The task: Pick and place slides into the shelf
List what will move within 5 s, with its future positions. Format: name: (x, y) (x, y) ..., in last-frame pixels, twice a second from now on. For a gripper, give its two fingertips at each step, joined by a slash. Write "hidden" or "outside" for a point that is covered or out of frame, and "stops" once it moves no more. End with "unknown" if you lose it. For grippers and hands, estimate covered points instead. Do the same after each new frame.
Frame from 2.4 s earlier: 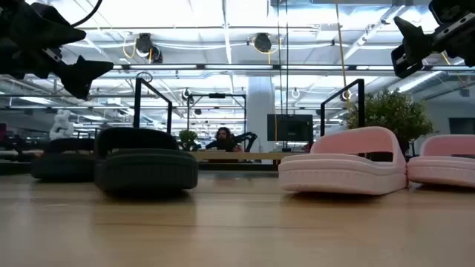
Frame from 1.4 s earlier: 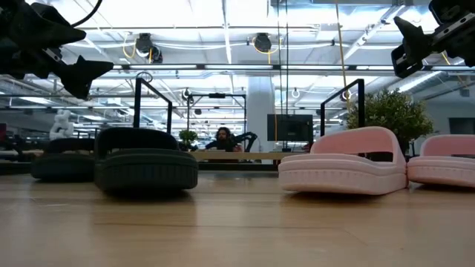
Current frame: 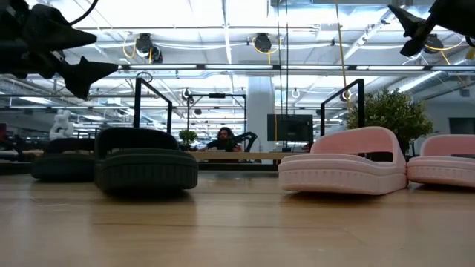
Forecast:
robot's left gripper: (118, 71)/(98, 45) (120, 32)/outside outside (107, 0)/outside outside (94, 1)/outside (61, 44)/(63, 29) (57, 92)/(54, 86) (64, 114)/(61, 127) (66, 125)/(64, 141) (60, 140)/(62, 157)
robot's right gripper: outside/(386, 10) outside outside outside outside outside outside outside outside outside outside

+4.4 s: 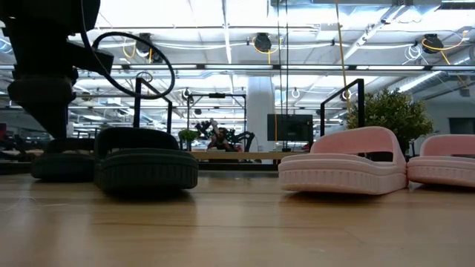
robot's left gripper: (64, 123)/(61, 138) (59, 139)/(61, 156) (71, 136)/(75, 154) (76, 136)/(78, 154) (73, 137)/(73, 152) (91, 126)/(95, 140) (58, 129)/(60, 142) (63, 123)/(66, 137) (78, 131)/(76, 152) (80, 134)/(79, 155) (85, 141)/(85, 146)

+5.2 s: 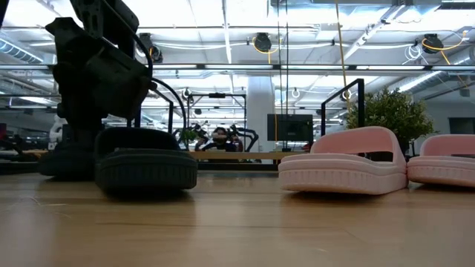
black slide sandal: (80, 158) (70, 136) (63, 80) (87, 61) (131, 67) (175, 72) (190, 86) (184, 106) (179, 124) (175, 134) (174, 137)
robot's left gripper: (85, 142)/(85, 145) (73, 119)/(73, 120) (73, 93)/(73, 93) outside (196, 5)/(196, 5) (204, 53)/(204, 53) (199, 82)/(199, 82) (188, 98)/(188, 98) (184, 116)/(184, 116) (181, 124)/(181, 124) (180, 129)/(180, 129)

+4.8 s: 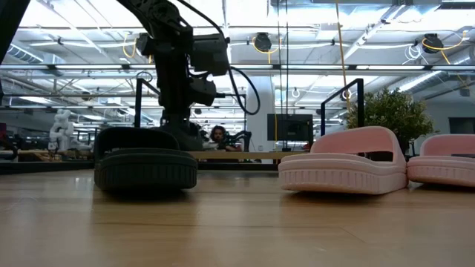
robot's left gripper: (180, 128)/(180, 128) (179, 132)/(179, 134) (180, 130)/(180, 137) (190, 114)/(191, 124) (196, 58)/(198, 62) (170, 32)/(173, 18) (150, 87)/(157, 80) (153, 120)/(163, 122) (139, 117)/(147, 122) (137, 114)/(144, 120) (132, 118)/(137, 126)

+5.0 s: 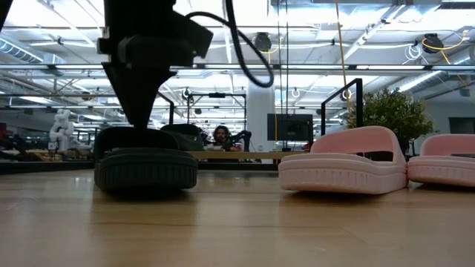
black slide sandal: (145, 160) (145, 159) (145, 149) (151, 107) (201, 46) (240, 16) (230, 43) (231, 79) (234, 106) (233, 114) (231, 121)
robot's left gripper: (132, 118)/(137, 126) (117, 131)/(122, 140) (122, 136)/(125, 141) (126, 133)/(126, 133) (178, 21)/(178, 21) (225, 10)/(225, 10) (216, 38)/(216, 38) (223, 87)/(223, 87) (226, 107)/(226, 107) (226, 112)/(226, 113) (226, 113)/(226, 113)

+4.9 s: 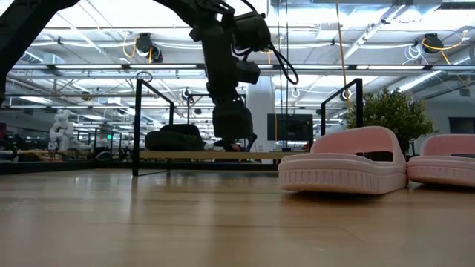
black slide sandal: (232, 121) (227, 120) (222, 119) (217, 119) (215, 128) (215, 133) (215, 135) stops
robot's left gripper: (226, 113)/(226, 113) (222, 91)/(222, 91) (213, 91)/(213, 91) (212, 113)/(212, 113) (212, 121)/(212, 121) (211, 126)/(211, 126) (210, 130)/(210, 130) (212, 131)/(213, 132) (213, 132)/(213, 132) (212, 131)/(214, 134) (214, 125)/(219, 131)

